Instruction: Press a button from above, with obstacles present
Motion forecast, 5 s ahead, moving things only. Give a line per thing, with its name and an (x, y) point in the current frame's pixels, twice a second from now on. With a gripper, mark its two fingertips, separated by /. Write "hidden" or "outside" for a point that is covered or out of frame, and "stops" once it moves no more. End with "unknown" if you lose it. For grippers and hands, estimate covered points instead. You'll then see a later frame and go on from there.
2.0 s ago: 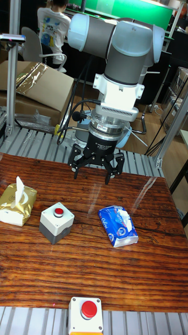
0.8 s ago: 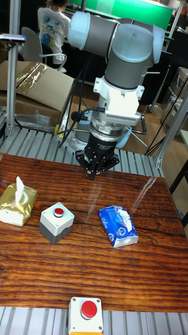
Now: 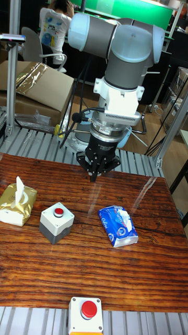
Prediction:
black two-finger gripper: (92, 181)/(94, 182) (94, 189)/(97, 190) (97, 193)/(100, 193) (99, 188)/(104, 189) (103, 183)/(110, 183) (100, 180)/(104, 180) (93, 179)/(96, 179) (88, 178)/(91, 179) (92, 179)/(95, 179) (97, 180)/(99, 180) (98, 180)/(100, 180)

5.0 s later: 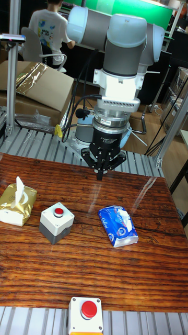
black two-finger gripper: (98, 180)/(100, 180) (94, 179)/(97, 180) (81, 181)/(83, 181) (71, 191)/(73, 191) (63, 199)/(66, 200) (61, 206)/(63, 206) (59, 210)/(61, 210) (57, 208)/(60, 208) (58, 210)/(61, 210) (60, 213)/(62, 213) (61, 214)/(63, 215)

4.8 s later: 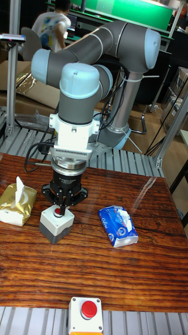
black two-finger gripper: (61, 215)/(63, 215) (60, 213)/(63, 214) (60, 212)/(62, 212) (59, 210)/(62, 211) stops

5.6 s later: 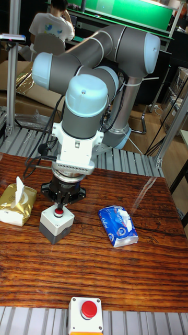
black two-finger gripper: (58, 210)/(61, 210) (58, 208)/(60, 208) (57, 206)/(60, 206) (58, 206)/(61, 206) (60, 207)/(63, 208) (60, 209)/(62, 209) (59, 211)/(62, 211) (59, 212)/(61, 212) (59, 212)/(61, 212) (58, 210)/(60, 211) (57, 208)/(59, 209)

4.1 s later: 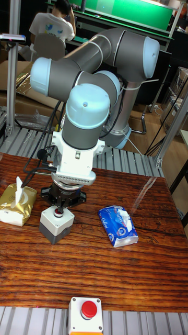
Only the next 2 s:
black two-finger gripper: (59, 212)/(61, 212) (58, 210)/(60, 210) (57, 208)/(59, 209) (56, 206)/(58, 207) (54, 209)/(56, 210)

